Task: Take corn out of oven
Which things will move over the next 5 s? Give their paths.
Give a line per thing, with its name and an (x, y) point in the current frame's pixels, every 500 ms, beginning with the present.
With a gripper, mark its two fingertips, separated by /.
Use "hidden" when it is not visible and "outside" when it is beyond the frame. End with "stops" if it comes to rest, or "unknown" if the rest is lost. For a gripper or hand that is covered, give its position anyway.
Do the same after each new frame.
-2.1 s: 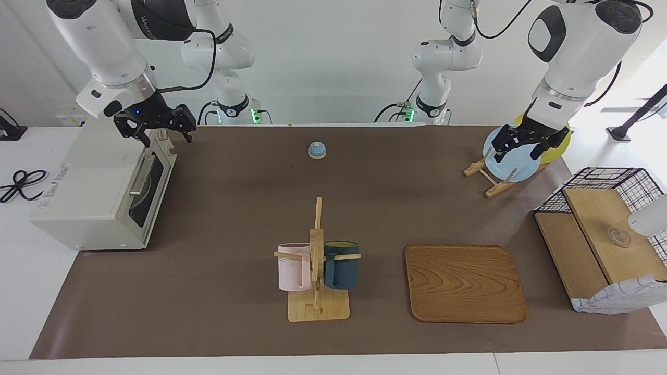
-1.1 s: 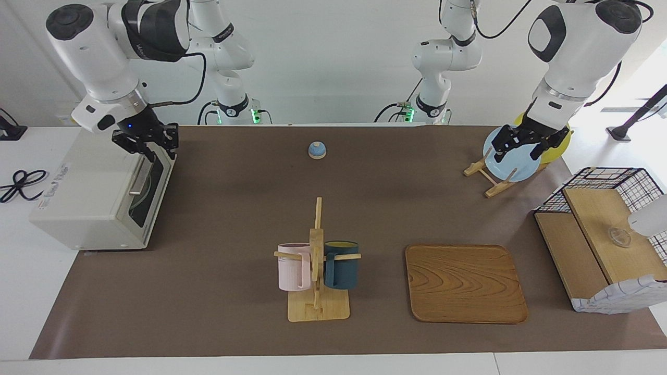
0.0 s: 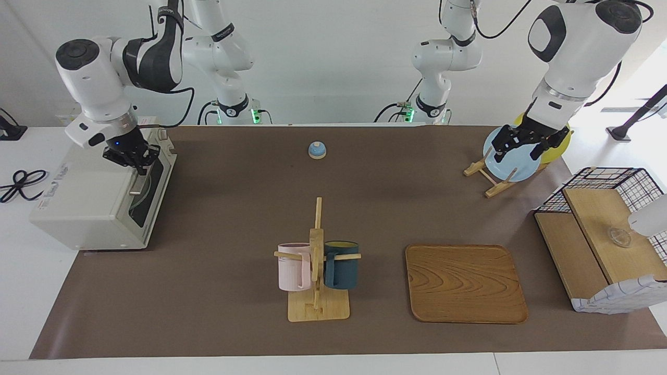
toaster oven door: (148, 192) (148, 192) (150, 192) (162, 195) (176, 200) (183, 205) stops
robot's right gripper: (141, 174)/(142, 174) (141, 174)/(141, 174) (149, 176)/(149, 176) (173, 184)/(174, 184) (202, 208)/(202, 208) (211, 219)/(211, 219) (239, 217)/(239, 217) (186, 194)/(202, 195) (170, 188)/(184, 190) (172, 188)/(184, 190) (180, 188)/(182, 188)

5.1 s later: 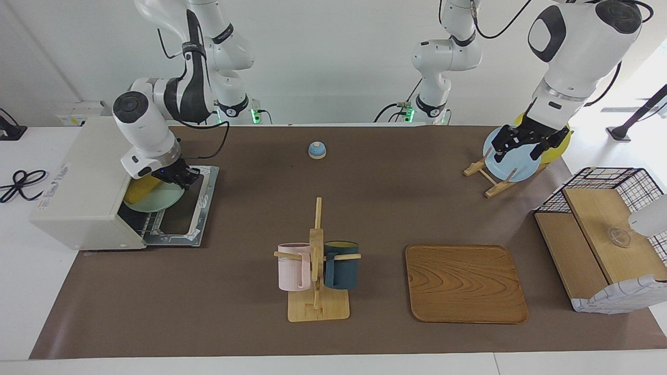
light green plate: (154, 190) (190, 191) (251, 191) (306, 197) (317, 205) stops
yellow corn cob: (146, 184) (182, 186) (243, 186) (298, 192) (313, 201) stops
robot's left gripper: (500, 160)/(534, 157) (500, 160)/(534, 157) (500, 160)/(534, 157) (500, 160)/(534, 157) (500, 160)/(534, 157) (500, 160)/(534, 157) (470, 161)/(504, 162) (393, 168)/(425, 177) (342, 180)/(369, 192) (321, 190)/(346, 204) (308, 189)/(332, 204)
robot's right gripper: (183, 188)/(185, 188) (222, 183)/(223, 184) (277, 186)/(278, 187) (333, 195)/(333, 195) (345, 204)/(347, 204) (344, 198)/(357, 199) (278, 174)/(282, 175) (219, 190)/(220, 190) stops

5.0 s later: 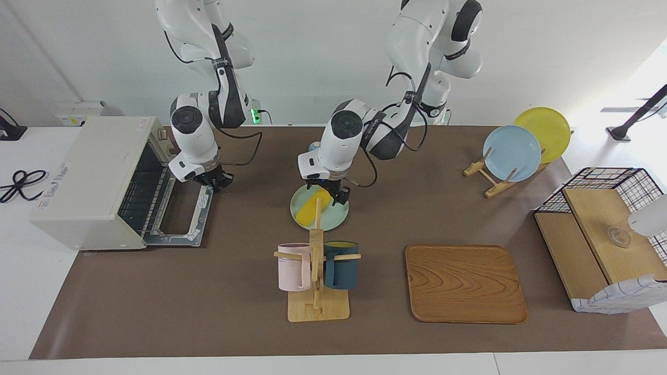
toaster oven door: (183, 205) (171, 200) (158, 196) (148, 192) stops
yellow corn cob: (316, 203) (315, 203) (314, 204) (314, 204) (341, 209) (391, 225) (440, 249) (463, 269) (471, 278) (473, 282) (474, 285)
robot's left gripper: (308, 189)/(332, 204) (307, 195)/(330, 210) (305, 195)/(327, 209) (309, 201)/(323, 209) (329, 203)/(344, 211) (381, 218)/(398, 223) (436, 245)/(453, 247) (452, 268)/(469, 269) (461, 279)/(478, 279) (462, 280)/(489, 281) (478, 265)/(510, 264)
robot's right gripper: (215, 189)/(217, 190) (195, 178)/(198, 178) (142, 161)/(147, 161) (146, 159)/(152, 159) (169, 147)/(176, 147) (166, 146)/(192, 143) (162, 142)/(200, 138) (157, 140)/(194, 137) stops

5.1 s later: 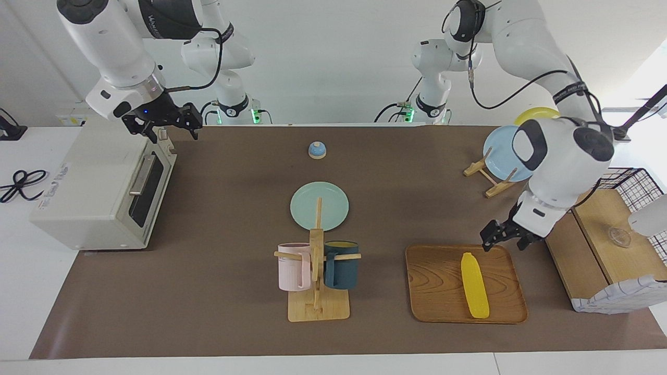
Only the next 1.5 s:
robot's left gripper: (488, 250)/(520, 248) (503, 166)/(537, 165) (500, 123)/(533, 121) (499, 140)/(532, 138)

